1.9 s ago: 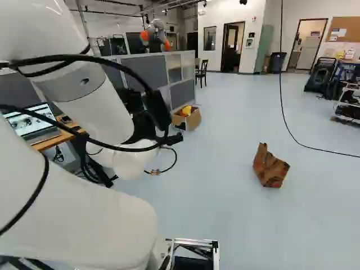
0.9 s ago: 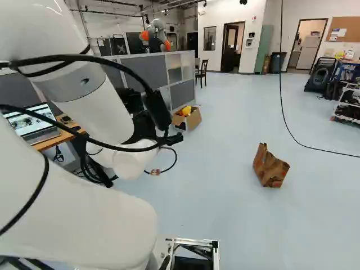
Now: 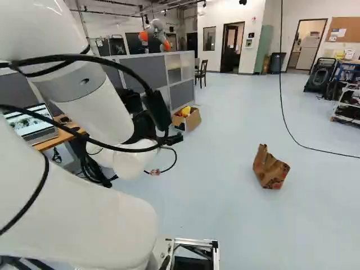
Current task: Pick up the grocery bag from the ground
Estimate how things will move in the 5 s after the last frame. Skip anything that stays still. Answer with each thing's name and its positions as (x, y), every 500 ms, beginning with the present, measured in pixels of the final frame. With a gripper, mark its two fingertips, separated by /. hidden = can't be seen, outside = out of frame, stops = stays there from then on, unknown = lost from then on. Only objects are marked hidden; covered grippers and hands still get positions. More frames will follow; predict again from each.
brown paper grocery bag: (270, 169) (271, 177) (258, 177) (240, 175) (221, 175) (205, 177) (195, 185) (188, 195) stops
robot's right gripper: (155, 133)/(180, 134) (155, 133)/(180, 134) (155, 133)/(180, 134) (155, 133)/(180, 134) (155, 133)/(180, 134) (155, 133)/(180, 134) (155, 133)/(180, 134) (155, 133)/(180, 134) (160, 128)/(183, 129) (164, 127)/(186, 128) (169, 134)/(190, 136)

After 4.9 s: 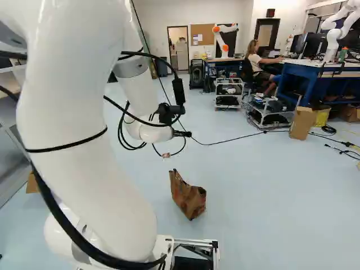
robot's right gripper: (168, 132)/(189, 134) (172, 141)/(192, 144) (173, 150)/(192, 154) (174, 154)/(192, 159) (175, 157)/(193, 161) (176, 160)/(193, 165) (176, 164)/(193, 168) (177, 168)/(194, 172) (177, 174)/(194, 172) (177, 180)/(193, 172) (178, 183)/(193, 176)

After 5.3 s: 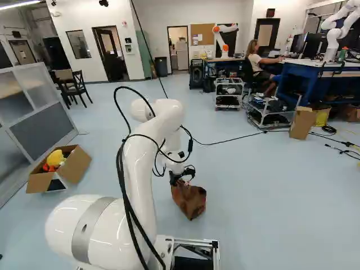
brown paper grocery bag: (188, 197) (188, 197) (188, 197) (188, 197) (187, 198) (186, 196) (185, 191) (185, 187) (185, 184) (184, 180) (184, 176)
robot's right gripper: (178, 185)/(193, 177) (178, 188)/(193, 181) (179, 191)/(193, 184) (181, 191)/(192, 186) (186, 189)/(187, 189) (186, 188)/(187, 187) (186, 185)/(187, 184) (186, 182)/(186, 181) (186, 178)/(186, 178) (185, 175)/(186, 175) (185, 172)/(186, 171)

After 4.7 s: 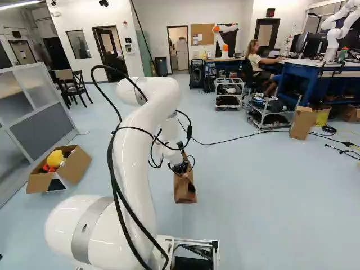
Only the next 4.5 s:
brown paper grocery bag: (184, 178) (184, 175) (183, 172) (183, 170) (182, 167) (182, 165) (182, 163) (180, 158) (178, 152) (175, 146)
robot's right gripper: (185, 174)/(186, 174) (185, 170)/(186, 170) (185, 167)/(185, 167) (184, 164)/(185, 164) (184, 162)/(185, 161) (184, 159)/(184, 159) (184, 158)/(184, 158) (183, 154)/(183, 154) (181, 148)/(181, 148) (177, 140)/(177, 140)

